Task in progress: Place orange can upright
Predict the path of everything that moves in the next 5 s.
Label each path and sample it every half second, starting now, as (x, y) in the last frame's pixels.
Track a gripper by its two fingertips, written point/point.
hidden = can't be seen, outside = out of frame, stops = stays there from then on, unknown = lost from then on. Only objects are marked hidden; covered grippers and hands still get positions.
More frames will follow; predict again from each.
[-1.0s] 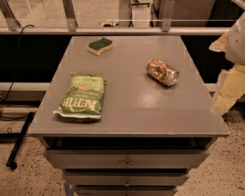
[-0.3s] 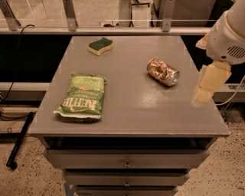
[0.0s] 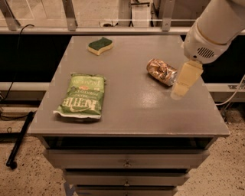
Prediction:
orange can: (163, 72) (163, 72) (163, 72) (163, 72) (163, 72) (162, 72) (165, 67) (167, 63) (170, 62) (172, 65) (175, 67)
robot gripper: (175, 97)/(183, 46) (160, 90)/(170, 48) (154, 83)/(165, 49) (148, 83)/(160, 53) (144, 82)/(157, 56) (145, 77)/(156, 59) (148, 69)/(157, 53) (150, 62)/(159, 48) (154, 59)/(162, 47) (159, 61)/(166, 48) (163, 63)/(171, 49)

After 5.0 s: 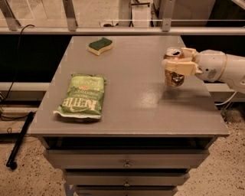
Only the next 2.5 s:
orange can: (175, 67) (173, 72) (171, 77) (171, 80) stops
robot gripper: (163, 63)/(171, 49) (163, 68)/(169, 54) (163, 74)/(168, 59) (165, 88)/(170, 58) (173, 94)/(178, 56) (181, 96)/(186, 53)

